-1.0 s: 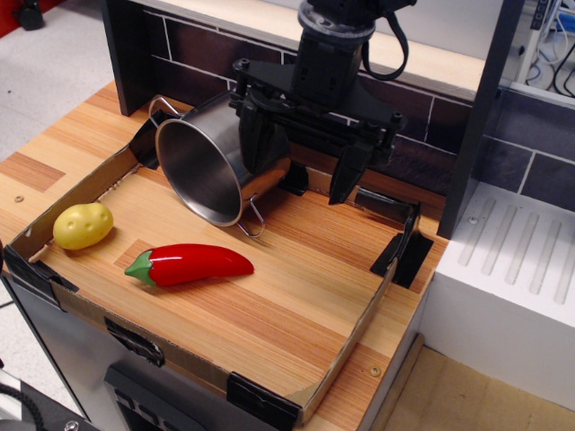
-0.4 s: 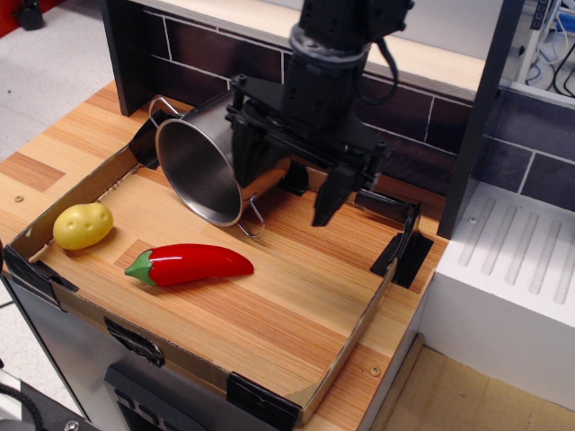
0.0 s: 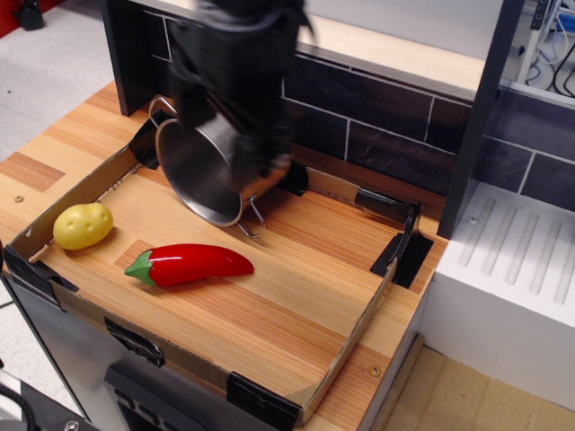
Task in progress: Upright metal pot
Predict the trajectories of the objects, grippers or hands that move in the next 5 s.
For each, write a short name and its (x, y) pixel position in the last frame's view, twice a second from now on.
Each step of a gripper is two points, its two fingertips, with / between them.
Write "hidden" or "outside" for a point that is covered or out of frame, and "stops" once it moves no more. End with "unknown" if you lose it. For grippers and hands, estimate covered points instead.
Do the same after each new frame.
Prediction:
metal pot: (223, 158) (223, 158) (223, 158) (223, 158) (223, 157) (213, 151) (208, 142) (205, 142) (199, 140) (171, 149) (152, 171)
yellow toy potato: (83, 225) (83, 225) (83, 225) (83, 225) (83, 225) (83, 225) (83, 225) (83, 225) (83, 225) (81, 227) (70, 238)
black robot gripper: (188, 133)/(239, 187) (153, 95)/(170, 152) (157, 83)/(168, 144) (196, 105)/(194, 156) (202, 120)/(198, 141) (195, 114)/(193, 129) (186, 98)/(186, 111) (168, 99)/(173, 110) (152, 104)/(159, 113) (119, 115)/(128, 125) (92, 137)/(113, 155)

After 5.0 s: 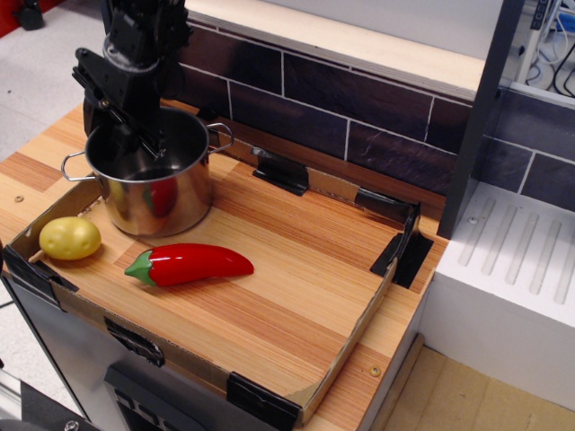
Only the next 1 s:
black robot gripper: (92, 137)/(113, 155) (96, 117)/(138, 154) (102, 53)/(150, 95)

